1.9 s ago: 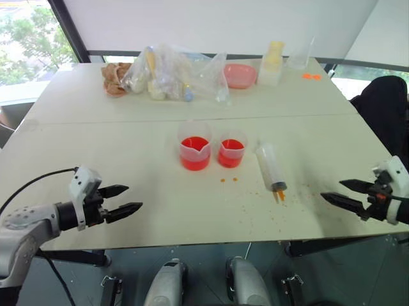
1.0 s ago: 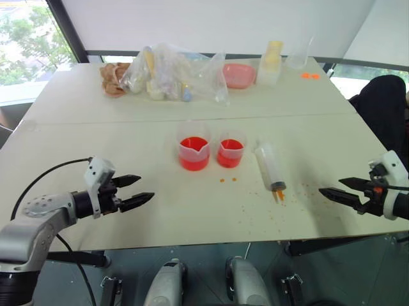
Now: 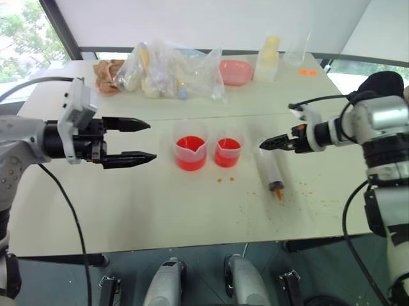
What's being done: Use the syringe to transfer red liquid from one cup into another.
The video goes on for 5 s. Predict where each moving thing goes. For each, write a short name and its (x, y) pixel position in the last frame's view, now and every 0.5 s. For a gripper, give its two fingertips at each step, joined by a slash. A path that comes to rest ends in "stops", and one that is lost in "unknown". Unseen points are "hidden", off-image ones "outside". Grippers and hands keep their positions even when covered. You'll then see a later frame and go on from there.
clear plastic syringe: (270, 167) (267, 164) (246, 71) (197, 78) (187, 106) (188, 116) (189, 120) (191, 118) (192, 113) (181, 111) (182, 101)
left gripper: (151, 126)/(157, 156) (152, 137)/(158, 166) (121, 114)/(137, 130) (134, 98)/(153, 113) (162, 58)/(180, 80) (176, 69)/(187, 87) (190, 82)/(190, 88) (191, 79)/(191, 85) (191, 73)/(191, 79) (175, 63)/(186, 89) (147, 95)/(162, 114)
right gripper: (266, 141)/(259, 147) (261, 154)/(256, 160) (251, 62)/(236, 66) (206, 72)/(186, 78) (194, 95)/(174, 103) (195, 108)/(177, 115) (198, 113)/(181, 119) (199, 113)/(182, 119) (200, 113)/(184, 119) (189, 119)/(171, 125) (190, 103)/(170, 109)

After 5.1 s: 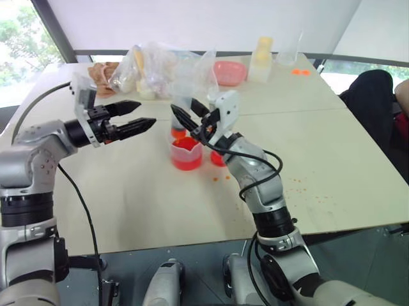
clear plastic syringe: (183, 98) (252, 67) (241, 96) (236, 104) (236, 106) (236, 109) (235, 108) (234, 106) (255, 56) (295, 102) (284, 162)
left gripper: (141, 103)/(157, 120) (153, 96)/(168, 113) (217, 35)/(235, 61) (230, 23)/(248, 52) (232, 38)/(243, 62) (241, 51)/(242, 64) (240, 57)/(241, 66) (239, 62)/(240, 68) (222, 71)/(233, 86) (183, 132)/(187, 150) (203, 167)/(206, 189)
right gripper: (191, 98)/(171, 105) (260, 70)/(236, 75) (251, 93)/(228, 98) (246, 101)/(225, 106) (246, 103)/(225, 107) (246, 104)/(226, 108) (244, 100)/(224, 105) (243, 96)/(223, 102) (268, 48)/(242, 54) (299, 92)/(287, 95) (286, 149)/(277, 153)

